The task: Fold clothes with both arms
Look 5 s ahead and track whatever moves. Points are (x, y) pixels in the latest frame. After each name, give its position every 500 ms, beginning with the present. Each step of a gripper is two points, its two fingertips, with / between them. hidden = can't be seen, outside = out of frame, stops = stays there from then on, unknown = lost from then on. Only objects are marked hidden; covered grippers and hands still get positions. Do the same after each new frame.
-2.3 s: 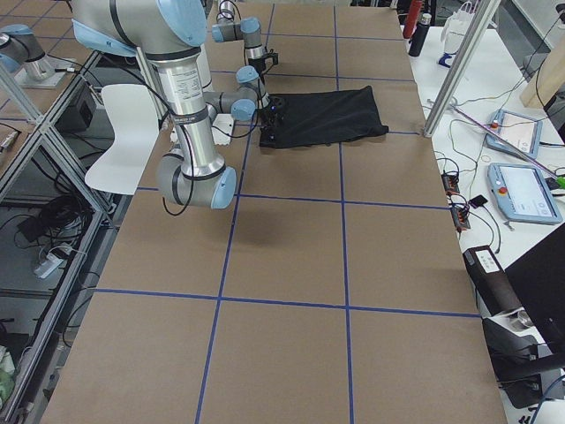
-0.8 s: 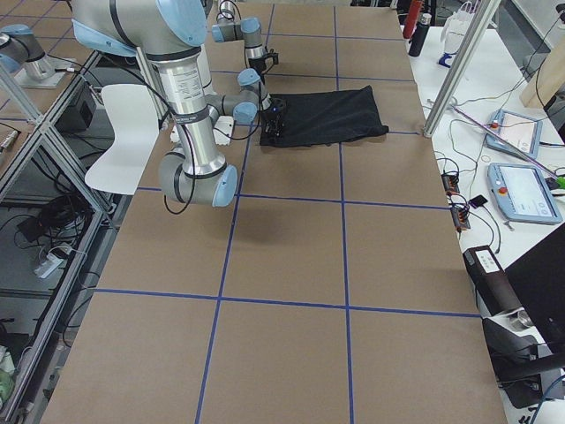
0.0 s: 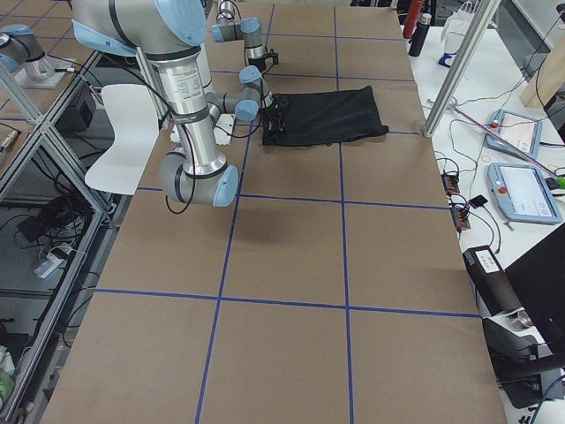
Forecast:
black garment: (323, 117) (318, 117) (312, 117) (309, 117) (311, 117) (317, 116) (323, 116) (330, 116) (335, 116) (339, 118) (341, 119)
robot's left gripper: (264, 99)/(264, 99) (264, 95)/(264, 95) (261, 84)/(261, 84) (270, 79)/(270, 79) (285, 75)/(285, 75) (306, 71)/(306, 71) (331, 69)/(331, 69) (347, 77)/(347, 77) (357, 87)/(357, 87) (362, 91)/(362, 92) (364, 85)/(364, 89)
robot's right gripper: (284, 132)/(284, 132) (278, 123)/(278, 123) (267, 117)/(267, 117) (275, 115)/(275, 115) (293, 110)/(293, 110) (313, 105)/(313, 105) (329, 106)/(328, 107) (344, 112)/(343, 112) (357, 117)/(357, 117) (361, 124)/(361, 125) (364, 122)/(362, 127)

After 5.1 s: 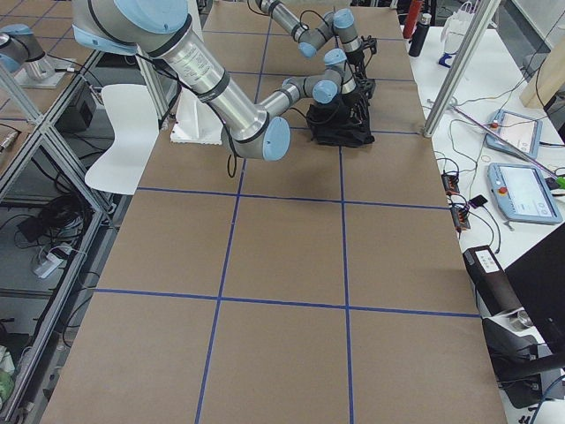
black garment: (341, 119) (341, 119) (341, 119) (341, 119) (341, 119) (342, 119) (343, 119) (347, 121) (351, 124) stops
robot's left gripper: (364, 82)/(363, 86) (357, 61)/(353, 70) (357, 60)/(352, 68) (357, 60)/(352, 69) (356, 60)/(352, 69) (356, 60)/(352, 69) (356, 60)/(352, 69) (356, 59)/(352, 68) (356, 59)/(352, 68) (356, 59)/(351, 67) (354, 47)/(348, 57)
robot's right gripper: (364, 119)/(362, 126) (348, 101)/(345, 114) (318, 101)/(316, 112) (311, 105)/(310, 114) (311, 109)/(310, 112) (314, 110)/(314, 110) (334, 112)/(334, 112) (366, 129)/(366, 129) (372, 147)/(372, 147) (376, 137)/(375, 143) (370, 132)/(371, 146)

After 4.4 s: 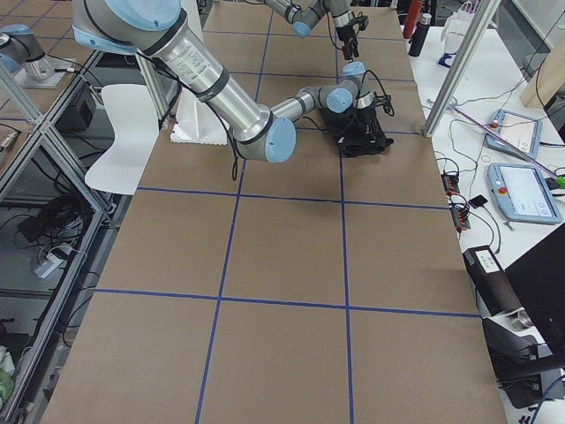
robot's left gripper: (356, 59)/(351, 68) (354, 53)/(349, 61) (352, 23)/(344, 34) outside/(336, 10) outside outside outside stops
robot's right gripper: (375, 142)/(374, 146) (373, 128)/(373, 141) (356, 153)/(361, 170) (332, 210)/(339, 233) (287, 270)/(291, 301) (279, 284)/(279, 316) (281, 272)/(282, 304) stops

